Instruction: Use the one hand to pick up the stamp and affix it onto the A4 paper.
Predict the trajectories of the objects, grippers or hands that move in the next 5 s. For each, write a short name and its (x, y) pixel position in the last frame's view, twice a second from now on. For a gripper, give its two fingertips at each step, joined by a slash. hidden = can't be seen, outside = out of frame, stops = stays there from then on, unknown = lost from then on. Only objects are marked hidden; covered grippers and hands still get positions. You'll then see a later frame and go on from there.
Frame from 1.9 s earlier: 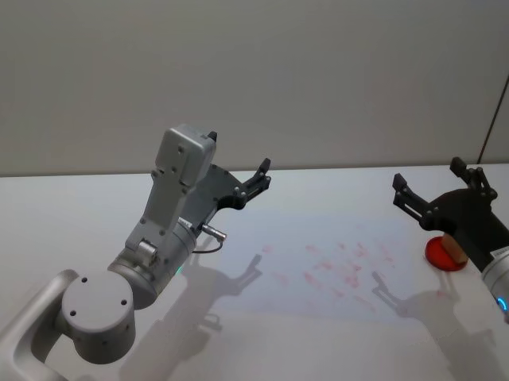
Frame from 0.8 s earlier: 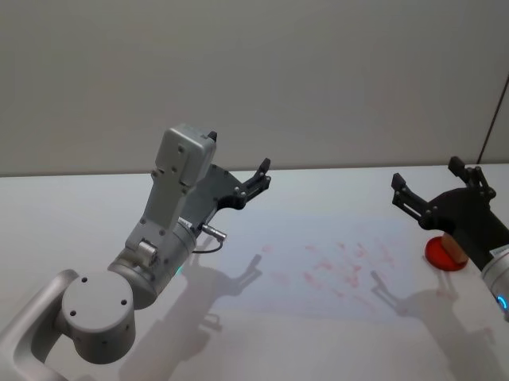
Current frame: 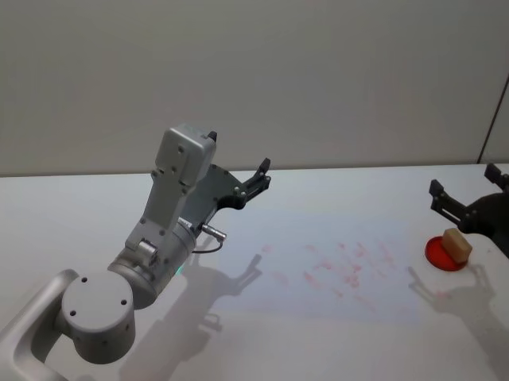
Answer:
wooden stamp: (457, 246) (457, 246) (457, 246) (457, 246) (457, 246) (457, 246) (457, 246) (457, 246) (457, 246) (455, 245) (440, 228)
robot's right gripper: (435, 187)/(487, 171) (446, 205)/(497, 190) (449, 223)/(498, 210) (446, 230)/(494, 218) (443, 233)/(490, 221) (444, 238)/(491, 227) (439, 246)/(485, 234) (434, 248)/(479, 237) (438, 243)/(466, 237) (445, 241)/(456, 238) (436, 225)/(447, 223)

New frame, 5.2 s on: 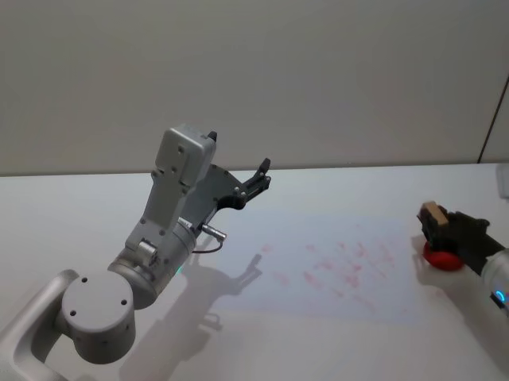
wooden stamp: (433, 219) (402, 215) (390, 223) (383, 233) (379, 238) (377, 234) (383, 197) (417, 198) (435, 214) (446, 231) (452, 242)
robot's right gripper: (423, 214)/(434, 211) (392, 209)/(402, 206) (379, 221)/(389, 218) (374, 231)/(383, 228) (372, 239)/(381, 235) (370, 230)/(379, 227) (372, 191)/(382, 187) (408, 192)/(418, 188) (444, 215)/(454, 212) (447, 234)/(457, 230) (442, 237)/(452, 234)

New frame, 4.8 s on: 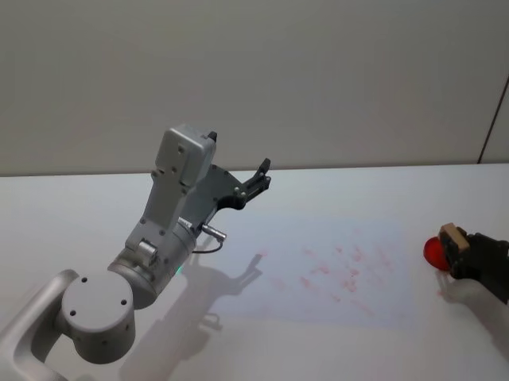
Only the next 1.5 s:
robot's right gripper: (444, 237)/(454, 234) (441, 238)/(451, 234) (434, 241)/(454, 234) (426, 234)/(467, 222)

